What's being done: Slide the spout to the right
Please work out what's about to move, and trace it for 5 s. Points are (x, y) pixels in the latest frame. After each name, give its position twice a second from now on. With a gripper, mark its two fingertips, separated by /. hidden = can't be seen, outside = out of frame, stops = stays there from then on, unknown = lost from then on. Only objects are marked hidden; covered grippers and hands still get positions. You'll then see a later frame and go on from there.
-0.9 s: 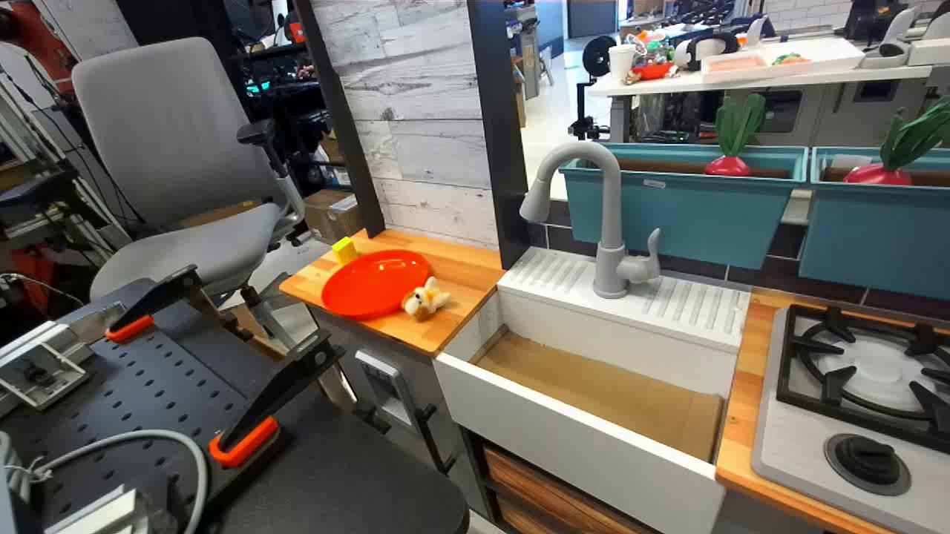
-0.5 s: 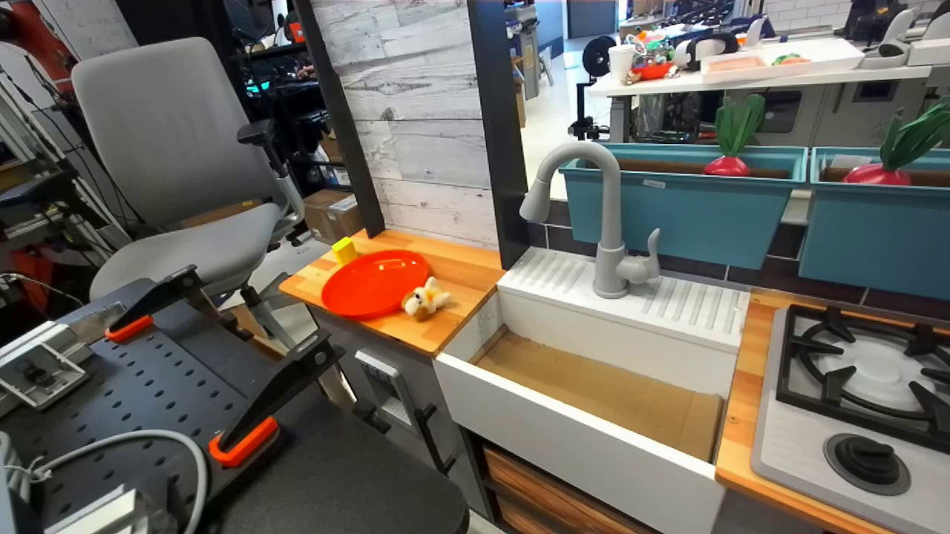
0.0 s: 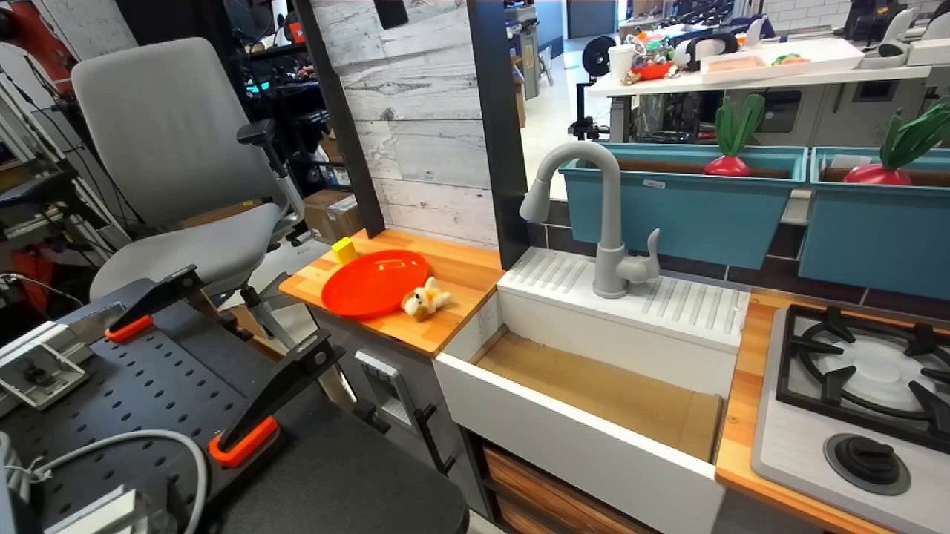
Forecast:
gripper: outside/(401, 24) (518, 114)/(458, 99) (576, 140)/(525, 113) (585, 160)/(535, 131) (573, 173)/(534, 138) (552, 183)/(531, 144) (555, 183)/(545, 158) (556, 182)/(552, 172) (559, 189)/(552, 179) (574, 194)/(564, 186) (589, 196)/(576, 191)

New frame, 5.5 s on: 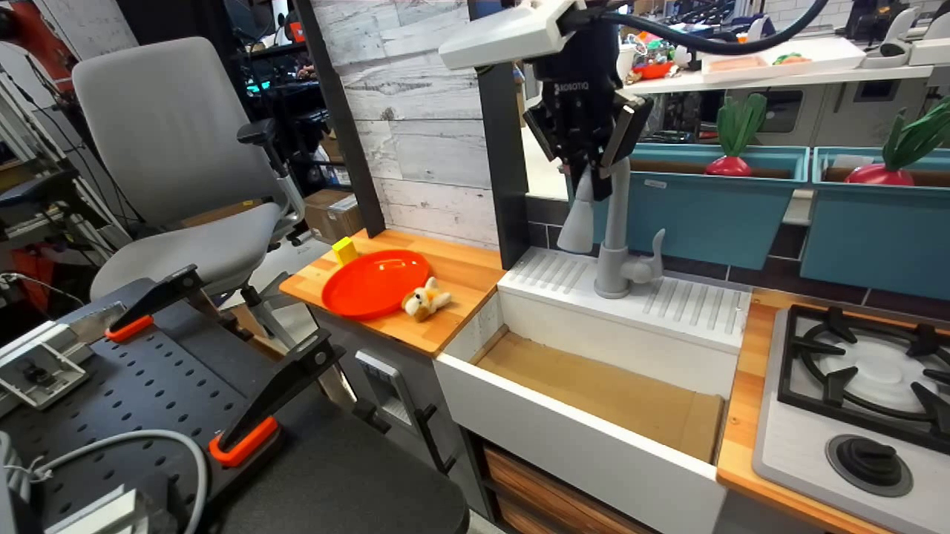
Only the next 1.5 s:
gripper: (601, 198)/(583, 195) (643, 205)/(584, 195) (654, 196)/(577, 184) (622, 112)/(542, 99)

